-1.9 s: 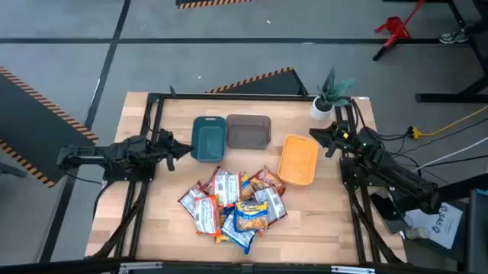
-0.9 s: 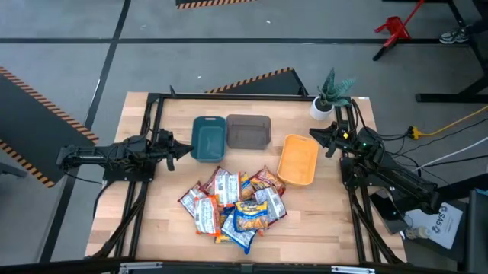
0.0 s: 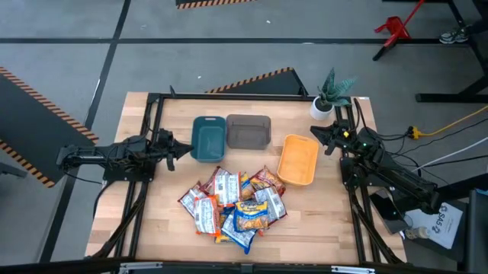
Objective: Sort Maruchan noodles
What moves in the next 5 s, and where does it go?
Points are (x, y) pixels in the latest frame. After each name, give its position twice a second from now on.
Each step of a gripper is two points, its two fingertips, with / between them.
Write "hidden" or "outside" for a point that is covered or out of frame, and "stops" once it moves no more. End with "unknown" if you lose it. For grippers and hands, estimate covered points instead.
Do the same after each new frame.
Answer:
robot's left gripper: (195, 147)/(195, 147) (192, 136)/(192, 136) (179, 120)/(179, 121) (180, 110)/(178, 114) (197, 158)/(196, 163) (202, 176)/(201, 182) (203, 179)/(201, 184) (205, 185)/(200, 194) (208, 189)/(201, 197) (213, 195)/(206, 203) (213, 204)/(206, 210)
robot's right gripper: (311, 129)/(311, 127) (312, 126)/(313, 125) (317, 119)/(317, 118) (344, 102)/(343, 96) (304, 119)/(303, 113) (288, 131)/(287, 124) (285, 135)/(283, 119) (283, 157)/(280, 144) stops

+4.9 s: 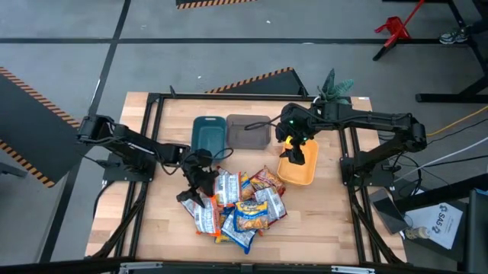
orange and white noodle packet: (207, 215) (207, 215) (206, 216) (205, 202) (214, 145) (208, 129) (204, 131) (203, 123) (205, 119) (206, 132) (206, 141)
robot's left gripper: (214, 202)/(206, 209) (212, 208)/(207, 211) (208, 210)/(207, 211) (206, 194)/(206, 194) (215, 131)/(215, 131) (199, 127)/(199, 127) (201, 126)/(201, 126) (204, 117)/(204, 117) (208, 114)/(208, 114) (208, 128)/(208, 128) (209, 140)/(209, 140)
robot's right gripper: (280, 157)/(279, 143) (280, 155)/(279, 142) (280, 155)/(279, 142) (279, 154)/(279, 140) (278, 151)/(279, 137) (275, 149)/(276, 135) stops

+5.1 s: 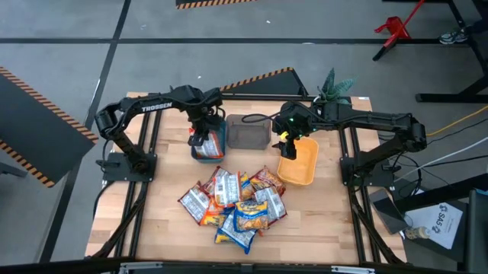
robot's left gripper: (209, 140)/(209, 140) (209, 143)/(209, 143) (211, 143)/(210, 146) (212, 138)/(210, 143) (215, 138)/(213, 145) (204, 170)/(203, 176) (212, 168)/(215, 173) (218, 175)/(221, 179) (217, 185)/(220, 189) (213, 192)/(218, 195) (217, 193)/(223, 195)
robot's right gripper: (273, 146)/(274, 132) (272, 146)/(274, 132) (272, 146)/(274, 132) (272, 146)/(274, 132) (272, 146)/(274, 132) (266, 145)/(270, 133) (261, 142)/(266, 130) (263, 155)/(269, 146) (252, 170)/(261, 164) (245, 175)/(254, 170) (243, 175)/(251, 171)

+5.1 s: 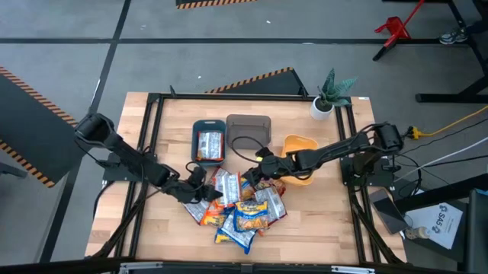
orange and white noodle packet: (228, 189) (230, 187) (233, 185) (233, 185) (233, 186) (234, 186) (235, 185) (236, 180) (228, 161) (211, 145) (209, 142)
robot's left gripper: (218, 194)/(224, 195) (223, 189)/(228, 190) (225, 185)/(230, 186) (226, 185)/(231, 185) (228, 185)/(232, 185) (229, 185)/(232, 184) (231, 186)/(233, 185) (233, 183)/(235, 182) (223, 159)/(224, 159) (208, 144)/(210, 144) (206, 141)/(208, 141)
robot's right gripper: (242, 176)/(251, 172) (241, 178)/(249, 174) (241, 178)/(249, 173) (237, 183)/(244, 179) (234, 185)/(242, 179) (234, 186)/(241, 180) (235, 182)/(242, 176) (241, 164)/(248, 158) (249, 144)/(256, 137) stops

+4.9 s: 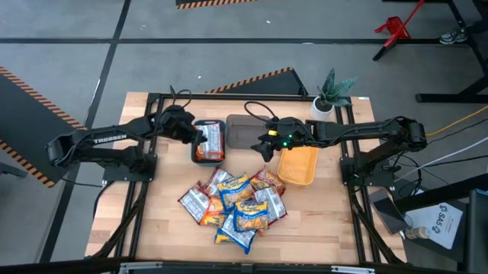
robot's left gripper: (206, 140)/(208, 140) (207, 140)/(209, 141) (206, 140)/(210, 141) (199, 137)/(204, 139) (206, 126)/(211, 129) (207, 138)/(211, 143) (207, 153)/(211, 158) (211, 167)/(215, 172) (228, 194)/(233, 198) (237, 212)/(240, 216) (236, 213)/(239, 215)
robot's right gripper: (251, 147)/(258, 139) (251, 147)/(258, 139) (251, 147)/(258, 139) (251, 147)/(258, 139) (252, 145)/(259, 136) (252, 145)/(258, 136) (252, 153)/(257, 142) (259, 178)/(267, 169) (268, 195)/(278, 189) (261, 210)/(270, 206) (260, 214)/(269, 210)

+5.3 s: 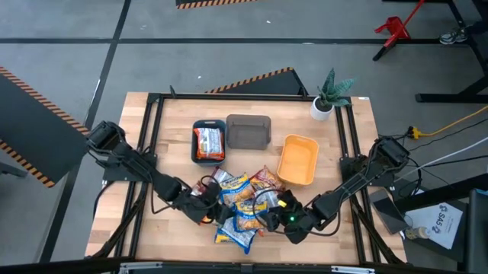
blue and yellow noodle packet: (250, 215) (249, 215) (247, 216) (246, 216) (246, 214) (246, 213) (245, 212) (245, 211) (242, 211) stops
robot's left gripper: (233, 212)/(237, 214) (237, 215)/(241, 217) (239, 214)/(242, 216) (240, 216)/(244, 217) (247, 210)/(250, 211) (249, 206)/(252, 207) (250, 203)/(253, 204) (250, 198)/(254, 199) (251, 194)/(254, 195) (243, 194)/(246, 195) (221, 208)/(226, 209)
robot's right gripper: (260, 215)/(269, 210) (256, 215)/(265, 210) (250, 216)/(258, 210) (253, 214)/(255, 212) (250, 204)/(251, 204) (260, 214)/(260, 214) (266, 233)/(267, 219) (256, 231)/(259, 216) (251, 224)/(255, 208) (252, 231)/(258, 217) (254, 226)/(263, 216)

